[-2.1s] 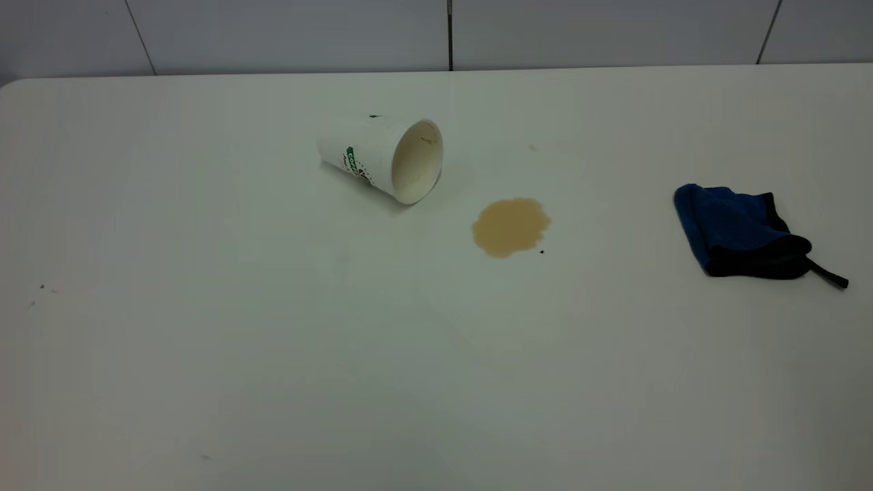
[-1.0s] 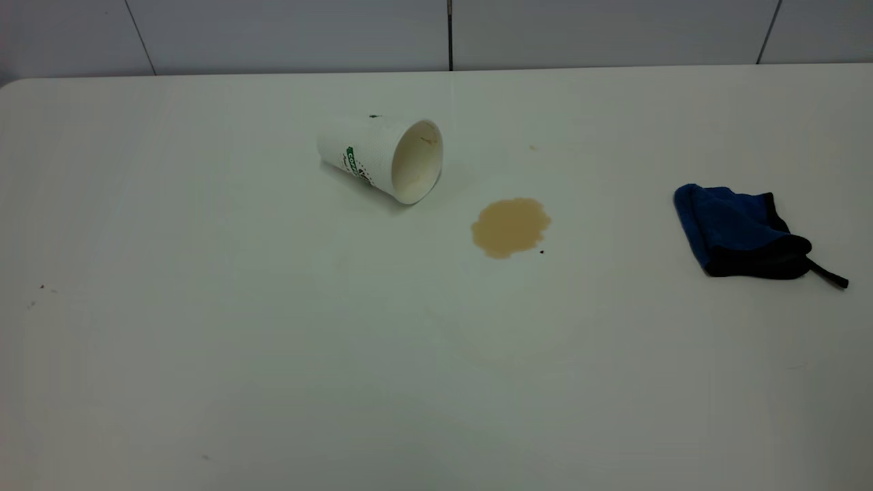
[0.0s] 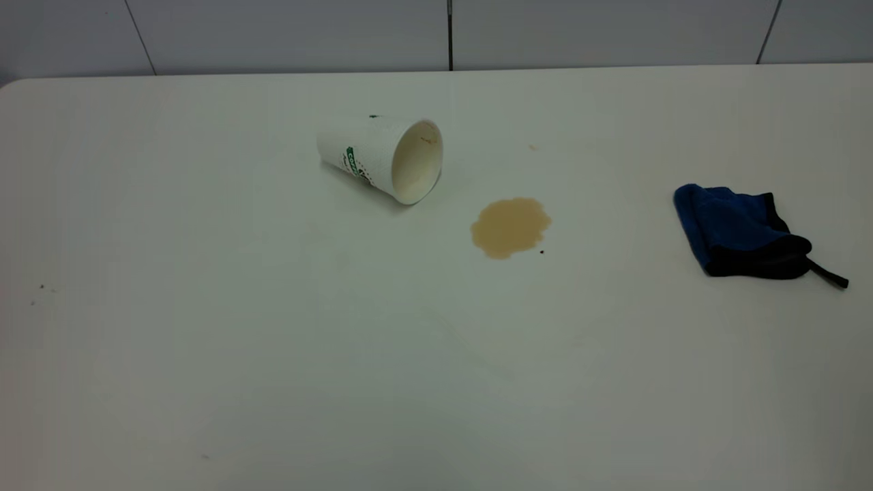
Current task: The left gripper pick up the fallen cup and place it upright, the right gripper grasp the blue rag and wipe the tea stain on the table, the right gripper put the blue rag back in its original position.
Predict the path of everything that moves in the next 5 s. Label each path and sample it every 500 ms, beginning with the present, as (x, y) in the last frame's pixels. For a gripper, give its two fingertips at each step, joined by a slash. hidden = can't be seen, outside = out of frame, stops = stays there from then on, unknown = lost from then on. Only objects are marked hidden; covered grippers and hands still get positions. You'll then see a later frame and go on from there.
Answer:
white paper cup: (382, 158) (382, 158) (382, 158) (382, 158) (382, 158) (373, 155) (365, 150) (364, 147) (363, 144) (353, 149) (340, 156)
robot's left gripper: outside outside (111, 14)/(168, 40) (336, 68)/(387, 118) (388, 105)/(430, 155) (365, 100)/(393, 144) (340, 84)/(340, 85) (311, 19)/(312, 19) (337, 125)/(338, 125) (307, 132)/(309, 132) (301, 127)/(326, 133)

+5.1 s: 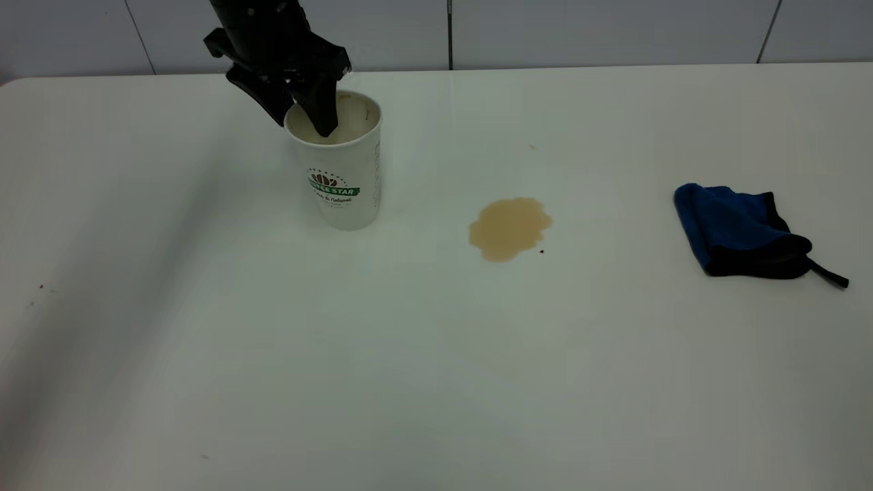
robot's left gripper: (291, 115)/(333, 125) outside outside outside outside stops
robot's right gripper: outside outside outside outside outside outside outside outside outside outside (849, 59)/outside

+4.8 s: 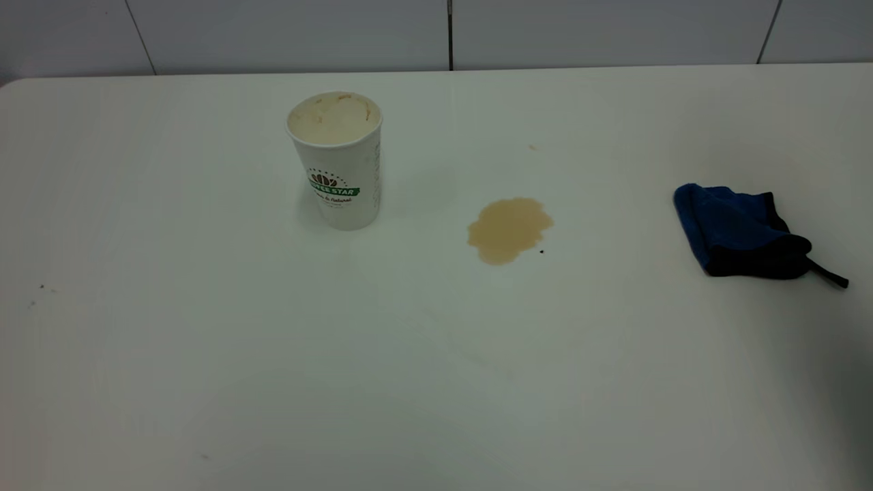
blue rag with black trim: (745, 235) (745, 235) (745, 235) (745, 235) (745, 235) (730, 235) (655, 237) (590, 237) (538, 233) (486, 229) (593, 214)
robot's right gripper: outside (749, 120)/(817, 108) (694, 182)/(752, 172) (714, 209)/(770, 202) (713, 221)/(765, 215) (714, 225)/(755, 227) (674, 224)/(681, 223) (546, 198)/(552, 197) (485, 239)/(491, 237) (469, 213)/(475, 211) (582, 199)/(588, 199)

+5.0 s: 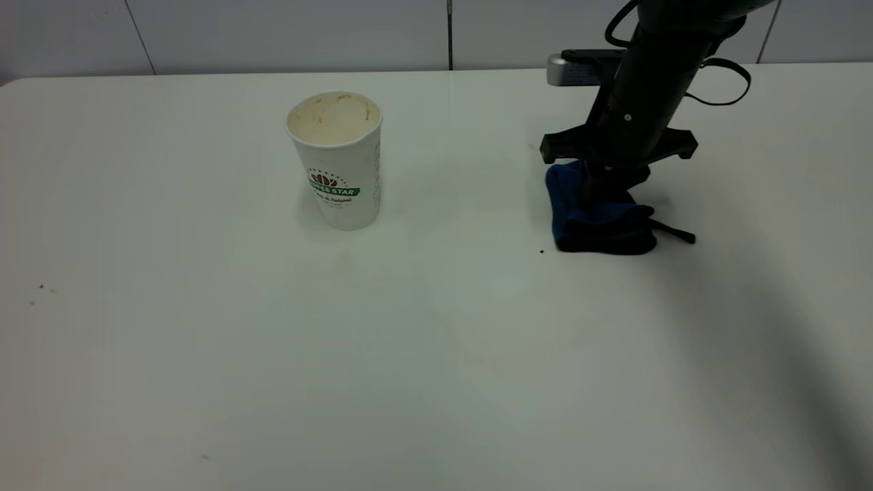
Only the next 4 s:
blue rag with black trim: (602, 213) (680, 234) (731, 223) (768, 215) stops
robot's right gripper: (588, 203)/(594, 202) (672, 217)/(679, 216) (756, 198)/(768, 196) (760, 145)/(827, 132) outside outside stops

